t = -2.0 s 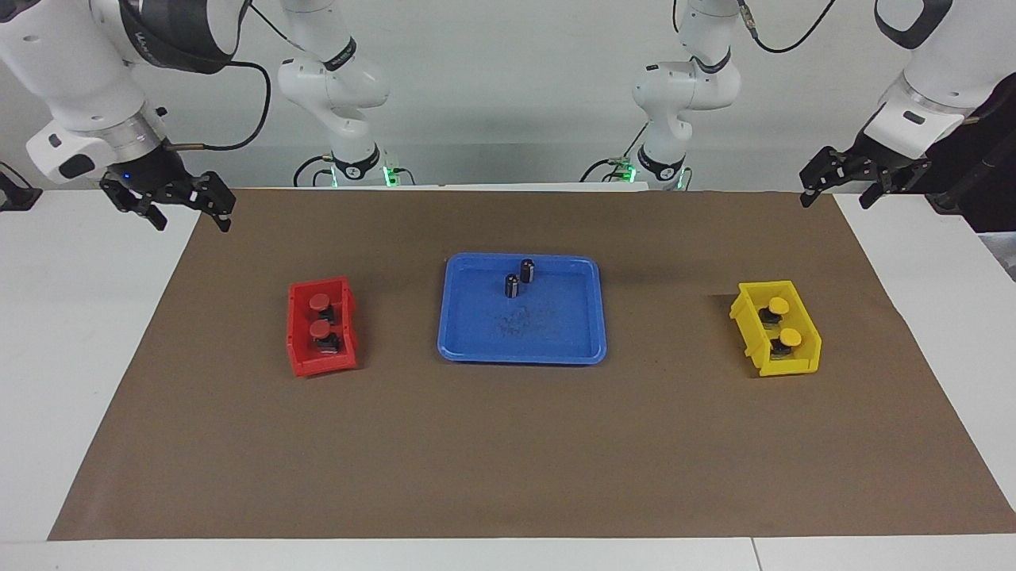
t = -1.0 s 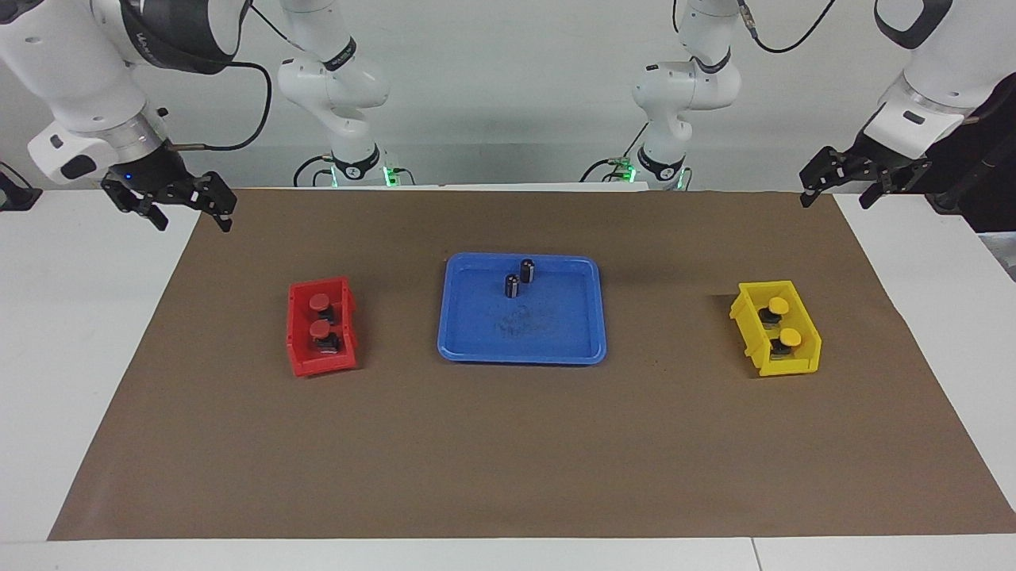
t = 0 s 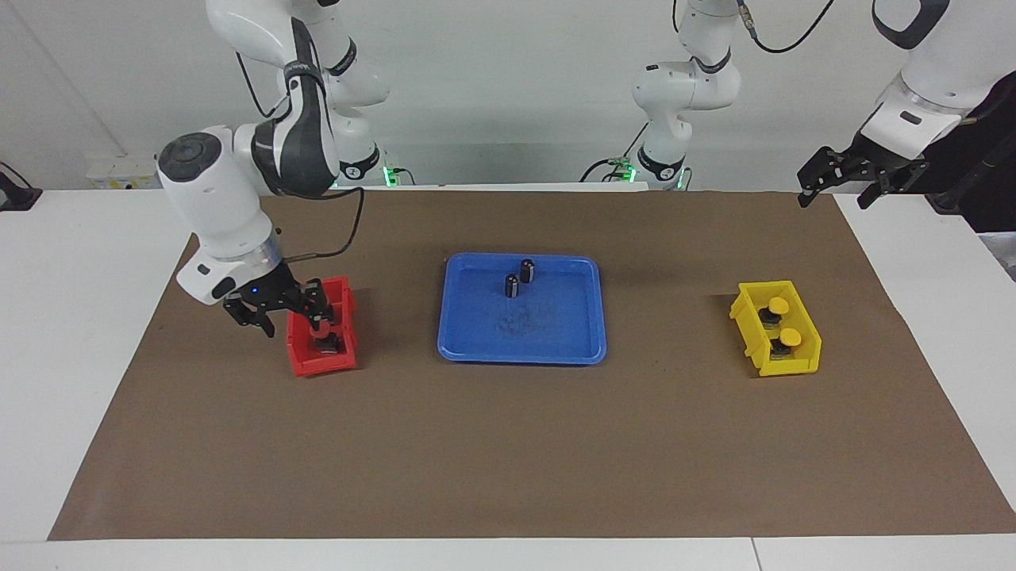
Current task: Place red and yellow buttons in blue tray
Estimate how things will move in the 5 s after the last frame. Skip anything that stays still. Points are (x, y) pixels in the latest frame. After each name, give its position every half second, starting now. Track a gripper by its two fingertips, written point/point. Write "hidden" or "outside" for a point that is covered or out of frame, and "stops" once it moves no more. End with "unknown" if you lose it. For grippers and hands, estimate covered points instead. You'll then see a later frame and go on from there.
red push button: (324, 336) (324, 336) (324, 336) (324, 336) (320, 333) (321, 324) (472, 306) (511, 319) stops
yellow push button: (786, 341) (786, 341) (786, 341) (786, 341) (786, 341) (786, 341) (786, 341) (786, 341) (786, 341) (787, 339) (773, 321)
robot's left gripper: (807, 203)/(862, 204) (808, 203)/(863, 203) (805, 207)/(859, 208) (802, 211)/(855, 211) (810, 210)/(862, 208) (808, 221)/(859, 219) (799, 287)/(835, 285) (792, 335)/(824, 332) (779, 341)/(811, 338) (783, 343)/(802, 341) (747, 318)/(768, 315)
robot's right gripper: (271, 333)/(314, 327) (291, 350)/(324, 346) (300, 348)/(332, 343) (303, 343)/(333, 339) (311, 341)/(332, 338) (300, 331)/(321, 326) (454, 311)/(474, 310) (502, 323)/(520, 324) (504, 327)/(522, 328) (459, 317)/(506, 318) (306, 288)/(354, 281)

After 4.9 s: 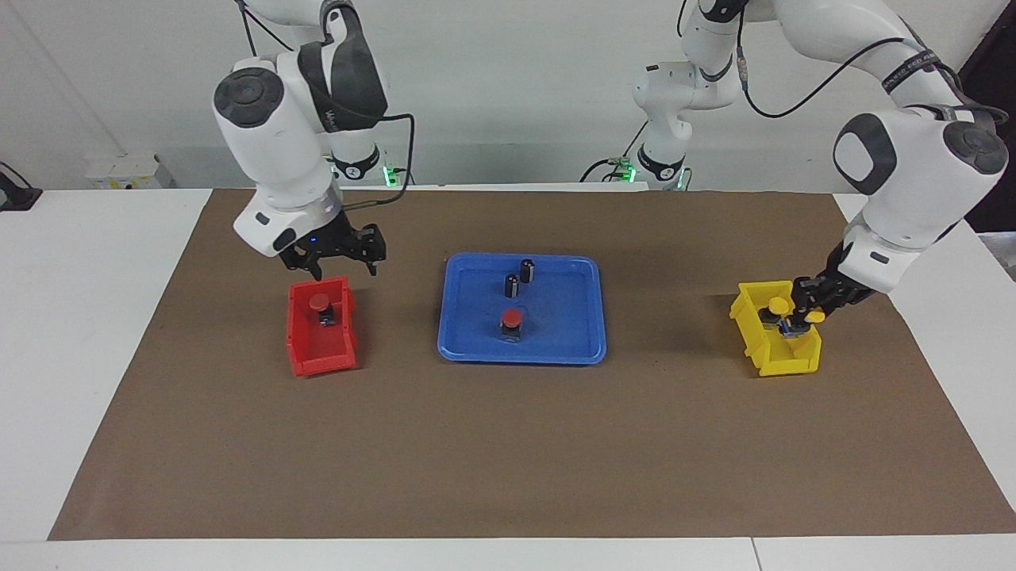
red push button: (322, 308) (322, 308) (322, 308) (322, 308) (321, 300) (357, 297) (434, 313) (469, 324) stops
yellow push button: (803, 322) (604, 318) (558, 324) (548, 322) stops
yellow push button: (775, 311) (775, 311) (775, 311) (775, 311) (775, 311) (775, 311) (775, 311) (775, 311) (764, 302) (651, 299) (590, 319)
robot's left gripper: (783, 317)/(803, 314) (591, 316)/(610, 313) (545, 325)/(563, 323) (540, 320)/(576, 313) (720, 316)/(764, 309) (783, 318)/(820, 316) (765, 306)/(799, 306) (764, 312)/(788, 312) (790, 296)/(810, 295) (638, 300)/(658, 297) (573, 321)/(591, 318)
robot's right gripper: (312, 280)/(362, 274) (306, 311)/(343, 303) (301, 317)/(335, 309) (306, 313)/(336, 306) (312, 310)/(331, 305) (365, 293)/(388, 288) (459, 310)/(480, 309) (461, 330)/(481, 329) (433, 322)/(479, 321) (318, 259)/(372, 262) (220, 235)/(277, 236)

